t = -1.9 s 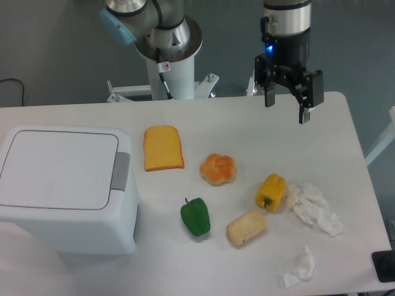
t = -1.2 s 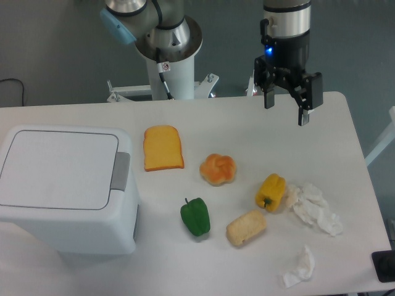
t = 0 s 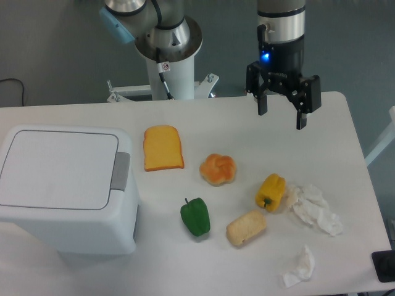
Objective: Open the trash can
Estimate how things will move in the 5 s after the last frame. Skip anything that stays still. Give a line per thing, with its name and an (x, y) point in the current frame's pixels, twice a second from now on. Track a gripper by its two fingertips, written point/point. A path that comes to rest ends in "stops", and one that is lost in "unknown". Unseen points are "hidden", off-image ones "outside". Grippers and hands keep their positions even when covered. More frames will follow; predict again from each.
gripper: (300, 127)/(264, 114) (299, 127)/(262, 115) (300, 127)/(260, 116) (296, 131)/(254, 122) (295, 135)/(249, 130) (289, 143)/(241, 139) (275, 152)/(226, 147) (250, 158)/(202, 153) (225, 160)/(176, 157) (206, 161)/(159, 159) (194, 164)/(147, 161)

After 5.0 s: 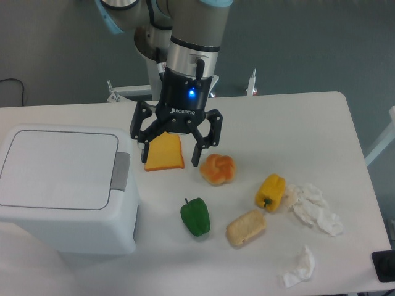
white trash can lid: (58, 170) (58, 170) (58, 170) (58, 170) (58, 170) (58, 170) (58, 170) (58, 170) (58, 170) (37, 159) (10, 146)
gripper: (194, 164)/(147, 161) (185, 168)/(139, 163) (180, 171)/(134, 166) (179, 174)/(134, 169) (179, 178)/(134, 173) (176, 180)/(131, 175) (172, 181)/(128, 176) stops

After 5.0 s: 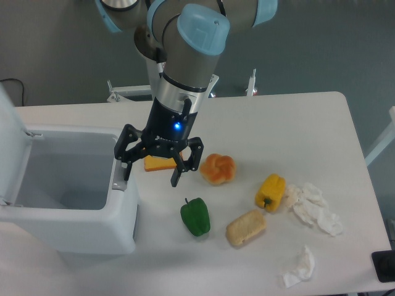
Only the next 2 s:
gripper: (172, 184)/(128, 178) (172, 184)/(128, 178) (172, 183)/(128, 178) (172, 181)/(127, 175) (184, 183)/(136, 172)

